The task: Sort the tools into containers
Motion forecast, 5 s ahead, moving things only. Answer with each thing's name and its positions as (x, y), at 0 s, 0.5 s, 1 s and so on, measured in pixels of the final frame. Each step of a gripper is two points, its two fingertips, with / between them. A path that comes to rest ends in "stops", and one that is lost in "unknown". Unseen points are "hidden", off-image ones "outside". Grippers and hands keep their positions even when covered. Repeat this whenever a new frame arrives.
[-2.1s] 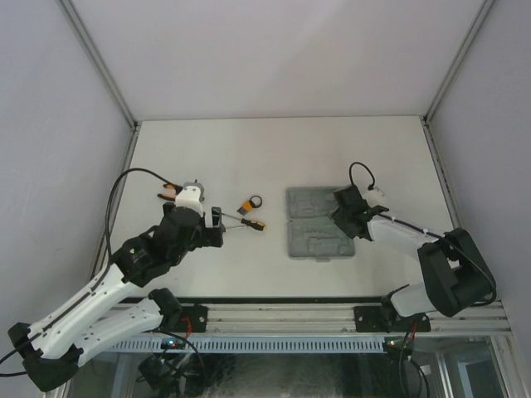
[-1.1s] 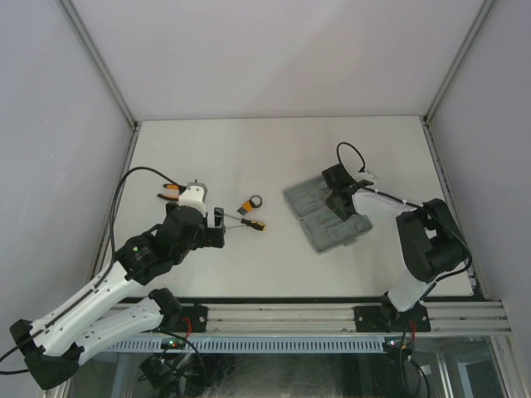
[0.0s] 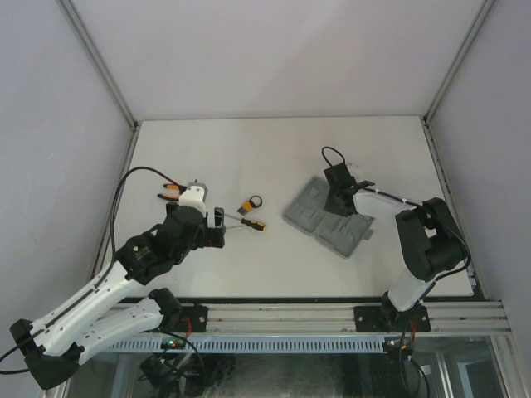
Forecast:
grey plastic tool case: (329, 216) (324, 223) (315, 216) stops
robot's left gripper: (194, 223)/(223, 227) (194, 223)/(223, 227) (194, 223)/(223, 227) (194, 223)/(223, 227) (194, 223)/(223, 227) (194, 223)/(223, 227) (187, 225)/(216, 225) (183, 224)/(212, 218) (169, 221)/(197, 213) stops
robot's right gripper: (330, 209)/(336, 211) (322, 217)/(328, 216) (311, 209)/(317, 207) (311, 208)/(320, 206) (312, 220)/(321, 219) (314, 219)/(317, 218) (307, 206)/(319, 205) (327, 208)/(348, 208) (328, 210)/(351, 213) (326, 217)/(346, 218) (310, 210)/(327, 207)

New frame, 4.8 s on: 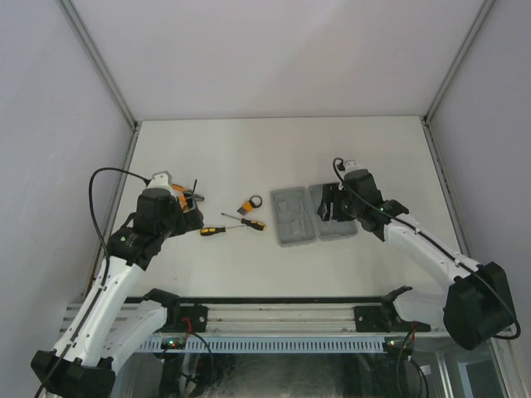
black and yellow screwdriver: (247, 222) (247, 222) (247, 222) (247, 222) (247, 222) (247, 222) (247, 222) (247, 222) (247, 222) (250, 220) (266, 214)
robot's left gripper: (174, 221)/(200, 215) (170, 222)/(197, 214) (174, 218)/(198, 209) (186, 214)/(206, 206) (190, 223)/(211, 216) (199, 226)/(216, 221) (196, 220)/(215, 214) (185, 220)/(205, 213) (166, 210)/(191, 204) (162, 213)/(186, 207) (161, 213)/(186, 207)
robot's right gripper: (319, 212)/(337, 210) (299, 215)/(315, 211) (287, 228)/(302, 222) (292, 235)/(307, 229) (291, 237)/(306, 231) (289, 231)/(304, 226) (261, 224)/(273, 217) (249, 219)/(259, 211) (251, 226)/(259, 218) (253, 226)/(256, 223) (254, 220)/(258, 216)

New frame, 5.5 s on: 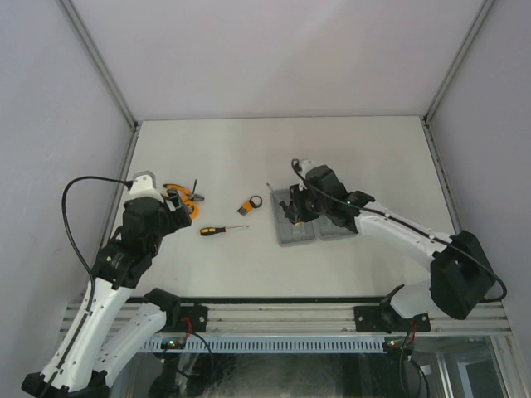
black and yellow screwdriver: (285, 206) (308, 212) stops
robot's left gripper: (160, 213)/(185, 206) (164, 212)/(189, 206) (166, 212)/(190, 206) (165, 212)/(190, 205) (166, 212)/(190, 206) (167, 211)/(192, 204) (168, 211)/(192, 205) (168, 211)/(192, 205) (168, 211)/(192, 205) (177, 214)/(202, 207) (196, 212)/(220, 206)
robot's right gripper: (288, 214)/(293, 212) (308, 218)/(314, 219) (312, 219)/(318, 220) (312, 220)/(318, 221) (312, 226)/(317, 227) (309, 222)/(314, 223) (308, 221)/(314, 221) (305, 219)/(314, 220) (310, 218)/(319, 219) (310, 212)/(317, 212) (305, 205)/(310, 205)

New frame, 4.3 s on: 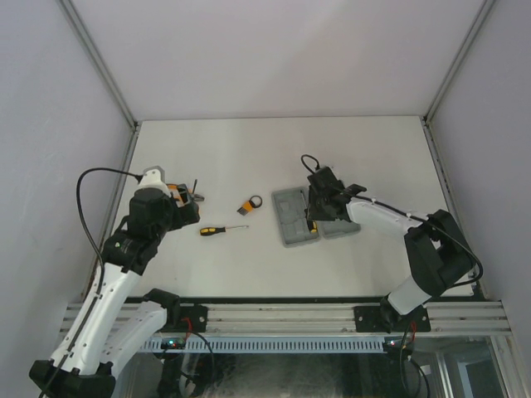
grey plastic tool case: (316, 213) (316, 213) (316, 213) (316, 213) (317, 215) (317, 218) (318, 220) (317, 223) (314, 222) (314, 226) (315, 227)
black and yellow screwdriver: (309, 216) (309, 216) (309, 216) (309, 216) (310, 218) (310, 220) (310, 223) (309, 226) (306, 226) (307, 230) (308, 231)
robot's left gripper: (169, 212)/(196, 205) (189, 215)/(215, 208) (213, 213)/(237, 208) (244, 217)/(264, 215) (265, 220)/(279, 218) (274, 221)/(281, 220) (281, 218)/(281, 218) (280, 217)/(281, 217) (276, 218)/(276, 218) (276, 227)/(276, 227) (277, 228)/(277, 228)
robot's right gripper: (311, 216)/(319, 216) (306, 205)/(312, 205) (305, 207)/(310, 207) (305, 209)/(310, 209) (306, 210)/(310, 210) (306, 211)/(310, 211) (310, 217)/(313, 217) (308, 225)/(311, 225) (311, 231)/(316, 230) (308, 224)/(320, 224) (305, 233)/(317, 233)

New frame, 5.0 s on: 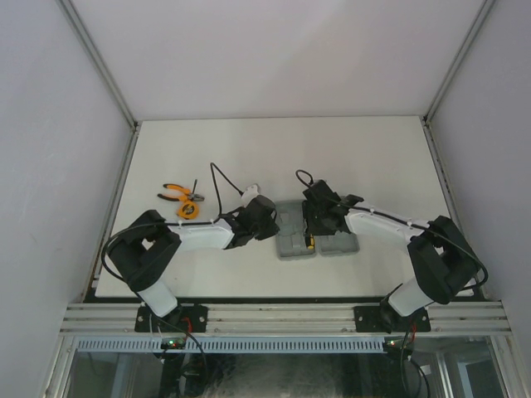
robot's right gripper: (305, 233)/(316, 233) (307, 234)/(314, 234) (309, 232)/(313, 232) (307, 234)/(315, 234) (305, 239)/(314, 238) (307, 239)/(314, 237) (307, 237)/(312, 236) (310, 236)/(311, 236) (308, 235)/(315, 235) (307, 213)/(313, 213) (301, 206)/(306, 207)

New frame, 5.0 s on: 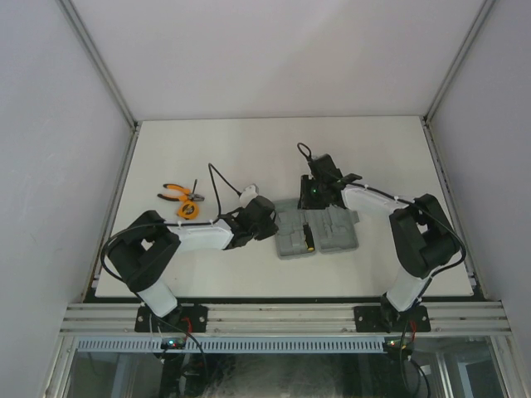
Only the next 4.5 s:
robot's right gripper: (300, 206)/(306, 206) (300, 209)/(305, 209) (302, 207)/(303, 207) (302, 203)/(303, 203) (303, 205)/(304, 205) (304, 211)/(304, 211) (305, 210)/(307, 210) (307, 204)/(312, 203) (309, 229)/(313, 228) (307, 225)/(310, 225)

